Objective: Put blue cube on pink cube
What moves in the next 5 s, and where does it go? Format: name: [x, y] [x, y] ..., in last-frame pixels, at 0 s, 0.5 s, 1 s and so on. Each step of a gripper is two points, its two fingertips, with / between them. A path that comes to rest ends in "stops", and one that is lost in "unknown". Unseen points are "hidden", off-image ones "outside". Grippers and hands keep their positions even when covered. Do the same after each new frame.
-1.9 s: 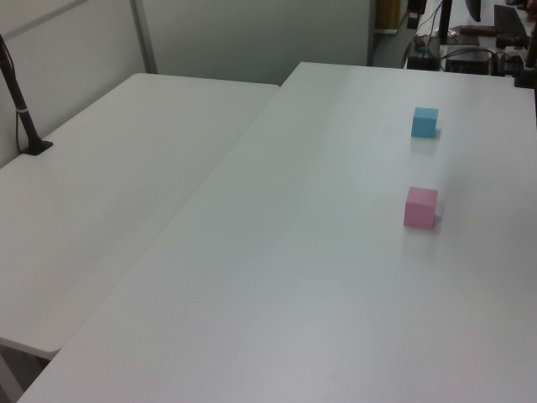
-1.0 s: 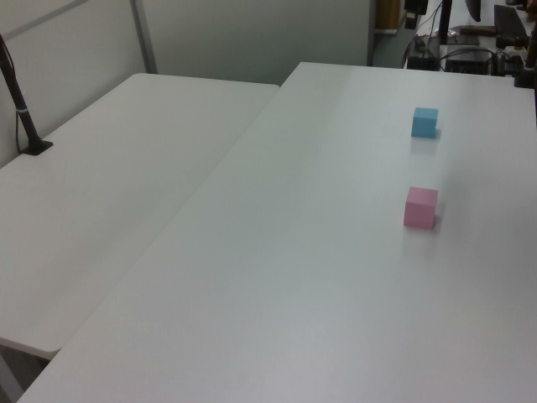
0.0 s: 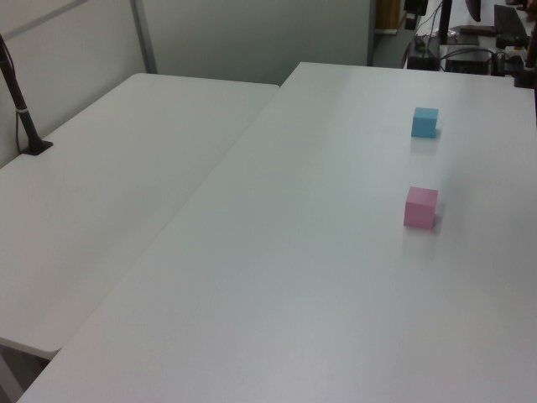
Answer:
gripper: [421, 16]/[410, 29] [420, 17]/[410, 31] [420, 19]/[410, 33] [420, 21]/[410, 35] [420, 21]/[410, 35] [422, 23]/[414, 37] [440, 27]/[437, 41] [432, 55]/[427, 70] [441, 81]/[436, 96] [437, 98]/[432, 113] [436, 104]/[431, 119]

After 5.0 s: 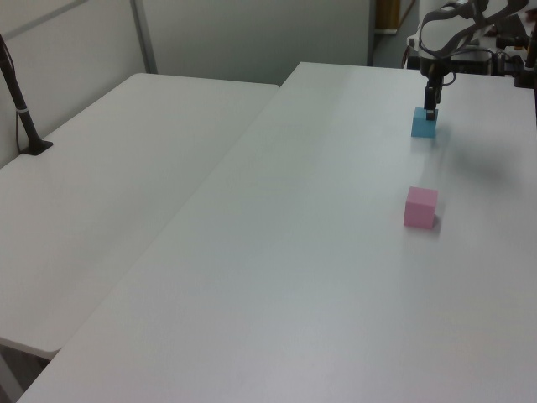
blue cube: [425, 123] [425, 123] [425, 118] [426, 99] [422, 97] [418, 127] [422, 157] [423, 174] [424, 179] [427, 183] [428, 184]
gripper: [436, 104]/[431, 120] [431, 110]/[428, 122] [430, 108]/[428, 116] [434, 84]/[432, 91] [428, 84]/[425, 90] [427, 115]/[423, 124] [429, 147]/[427, 157] [430, 159]/[427, 170] [429, 165]/[427, 177] [429, 154]/[426, 177] [424, 96]/[414, 115]

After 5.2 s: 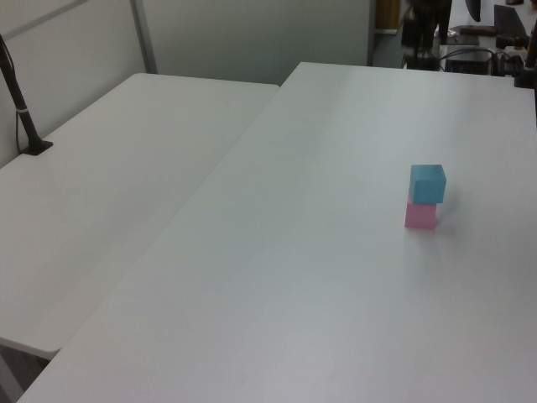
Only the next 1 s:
gripper: [426, 53]/[411, 68] [433, 10]/[420, 23] [434, 10]/[421, 23]

